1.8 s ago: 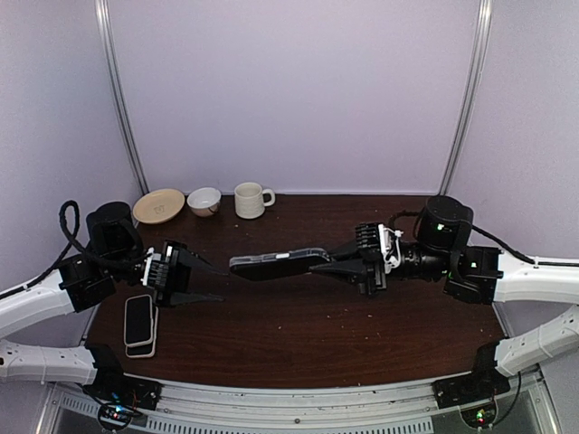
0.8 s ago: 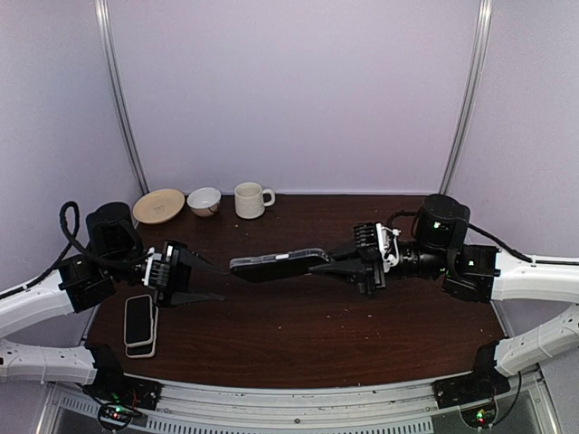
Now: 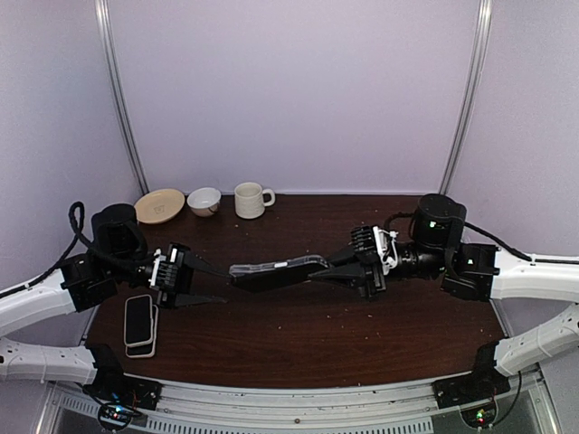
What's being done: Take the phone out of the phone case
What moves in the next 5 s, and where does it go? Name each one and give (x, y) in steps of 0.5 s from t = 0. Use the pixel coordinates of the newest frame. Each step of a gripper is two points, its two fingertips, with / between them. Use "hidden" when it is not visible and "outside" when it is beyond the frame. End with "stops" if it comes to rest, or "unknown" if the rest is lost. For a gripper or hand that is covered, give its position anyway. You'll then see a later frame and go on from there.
black phone: (278, 275) (270, 268) (263, 262) (258, 258) (253, 252) (255, 258) (258, 269) (261, 282) (263, 292) stops
clear phone case: (278, 270) (270, 263) (263, 256) (258, 252) (253, 246) (257, 254) (261, 266) (265, 279) (268, 290) stops
robot's left gripper: (232, 277)/(228, 300) (235, 271)/(232, 294) (238, 266)/(236, 287) (237, 264)/(237, 277) (234, 258)/(234, 262) (234, 258)/(234, 262) (241, 285)/(240, 288) (248, 293)/(247, 297) (251, 296)/(250, 299) stops
robot's right gripper: (309, 275)/(308, 272) (300, 273)/(300, 270) (294, 265)/(293, 262) (289, 262)/(289, 259) (283, 254)/(283, 251) (283, 276)/(281, 243) (315, 302)/(311, 259) (289, 303)/(294, 266) (251, 293)/(259, 265) (241, 290)/(248, 273) (243, 289)/(248, 275)

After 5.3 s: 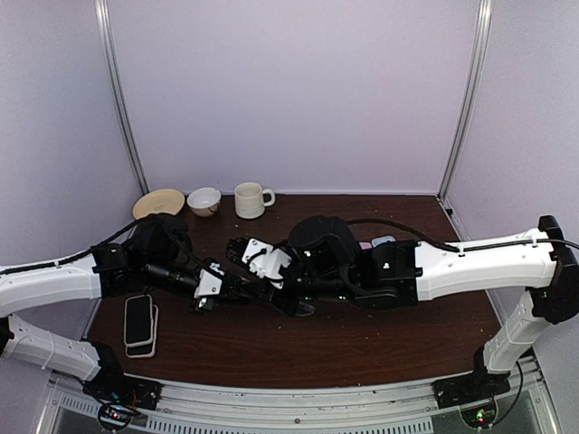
black phone: (262, 293) (262, 293) (262, 294) (263, 295) (262, 298) (259, 295) (258, 290) (258, 289) (258, 288) (260, 283) (263, 277)
clear phone case: (267, 292) (267, 292) (267, 292) (269, 292) (283, 298) (317, 299) (341, 284) (350, 261) (336, 256) (331, 258) (331, 261)
robot's left gripper: (249, 299)/(248, 303) (249, 299)/(248, 302) (248, 298)/(247, 302) (248, 298)/(247, 301) (244, 296)/(243, 300) (241, 292)/(240, 296) (240, 285)/(240, 289) stops
robot's right gripper: (245, 285)/(250, 272) (245, 289)/(247, 282) (245, 289)/(247, 284) (247, 290)/(248, 285) (258, 293)/(259, 289) (285, 291)/(286, 287) (346, 258)/(349, 255) (356, 230)/(359, 230) (339, 232)/(341, 233) (335, 235)/(341, 238) (339, 238)/(348, 241)

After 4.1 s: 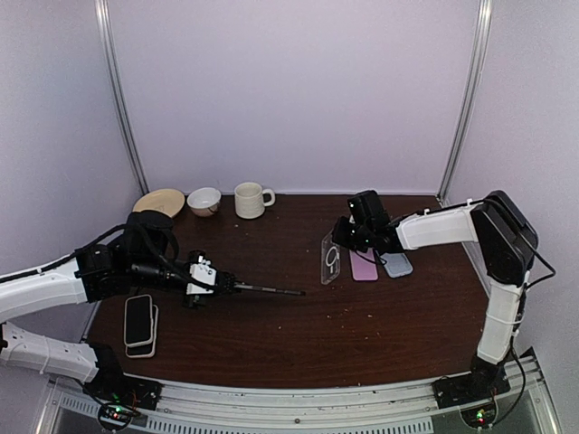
black phone: (258, 288) (261, 282) (263, 275) (266, 269) (277, 250) (286, 235) (288, 237) (288, 238) (291, 236) (295, 234) (294, 249)
robot's left gripper: (240, 285)/(239, 289) (240, 285)/(239, 289) (242, 288)/(241, 291) (251, 270)/(251, 273) (256, 241)/(257, 242) (263, 240)/(264, 241) (266, 243)/(267, 244) (266, 244)/(266, 244) (264, 235)/(271, 238) (217, 200)/(243, 214) (186, 184)/(219, 199)
robot's right gripper: (336, 234)/(339, 235) (337, 235)/(344, 238) (337, 235)/(352, 238) (333, 221)/(361, 212) (316, 259)/(336, 219) (292, 267)/(306, 221) (285, 261)/(298, 216) (283, 257)/(292, 222) (282, 258)/(296, 225) (290, 246)/(316, 230) (283, 250)/(311, 244)

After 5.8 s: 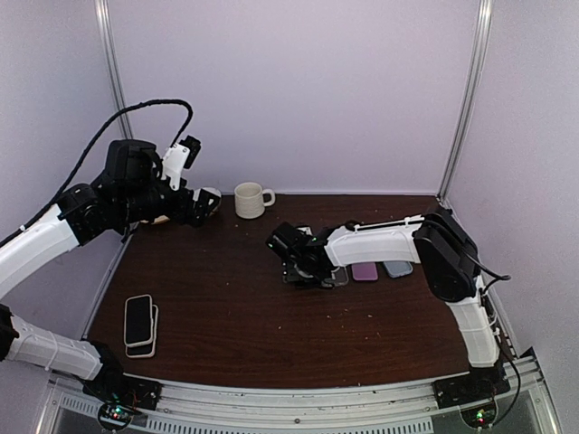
phone in white case: (138, 320) (138, 320) (138, 320) (138, 320) (138, 320) (138, 320) (138, 320) (138, 320) (138, 320) (133, 318) (126, 316)
robot's left gripper: (185, 184)/(218, 200) (187, 185)/(220, 202) (188, 186)/(220, 203) (189, 187)/(222, 204) (186, 186)/(219, 204) (173, 201)/(207, 218) (129, 266)/(167, 271) (112, 313)/(148, 305) (124, 330)/(156, 317) (126, 327)/(148, 320) (125, 318)/(129, 317)
robot's right gripper: (294, 269)/(320, 266) (292, 269)/(317, 267) (292, 269)/(317, 268) (298, 263)/(326, 260) (293, 253)/(323, 250) (299, 243)/(334, 235) (314, 249)/(347, 246) (314, 264)/(346, 260) stops

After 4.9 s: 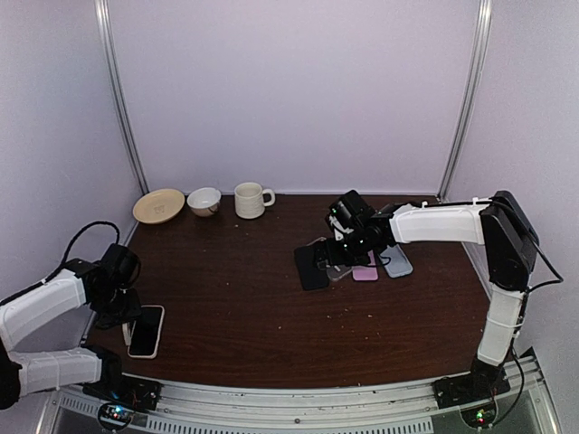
phone in white case: (126, 316) (125, 316) (148, 270) (177, 247) (211, 242) (245, 237) (252, 234) (250, 232) (249, 229) (262, 220) (287, 205)
robot's left gripper: (126, 318)/(132, 317) (125, 317)/(129, 315) (137, 270)/(141, 270) (191, 232)/(194, 234) (232, 242)/(233, 247) (247, 234)/(247, 239) (248, 231)/(248, 237) (247, 229)/(247, 234) (245, 226)/(246, 231) (243, 223)/(245, 246) (242, 234)/(242, 261)
robot's right gripper: (314, 264)/(345, 261) (311, 265)/(342, 263) (309, 252)/(340, 250) (313, 234)/(344, 234) (322, 236)/(354, 237) (320, 215)/(342, 244) (269, 220)/(280, 252) (267, 216)/(272, 237) (267, 228)/(268, 231) (268, 230)/(268, 233) (300, 214)/(301, 215)

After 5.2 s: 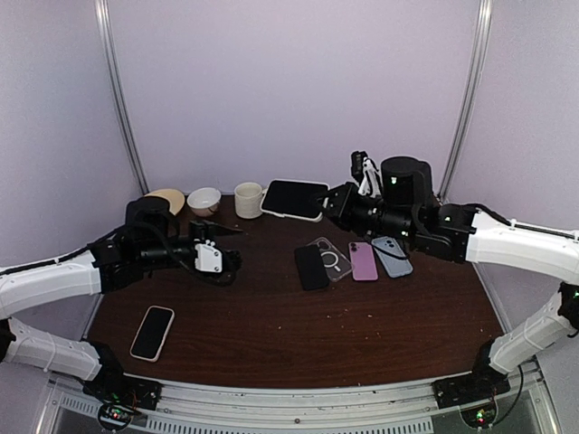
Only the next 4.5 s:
phone in white case: (295, 200) (327, 194) (320, 231) (313, 269) (309, 290) (306, 296) (304, 302) (302, 307) (303, 317) (300, 325)
robot's left gripper: (241, 233)/(241, 260) (237, 228)/(238, 256) (235, 242)/(234, 266) (242, 262)/(238, 280) (257, 291)/(249, 309) (264, 302)/(254, 321) (267, 308)/(257, 326) (268, 316)/(261, 328) (267, 330)/(262, 338) (264, 341)/(258, 348)
robot's right gripper: (313, 200)/(315, 202) (345, 197)/(347, 196) (342, 223)/(343, 221) (336, 272)/(336, 268) (336, 287)/(335, 283) (334, 290)/(333, 287) (330, 296)/(329, 292) (328, 301)/(327, 297) (330, 309)/(329, 306) (326, 318)/(324, 315)

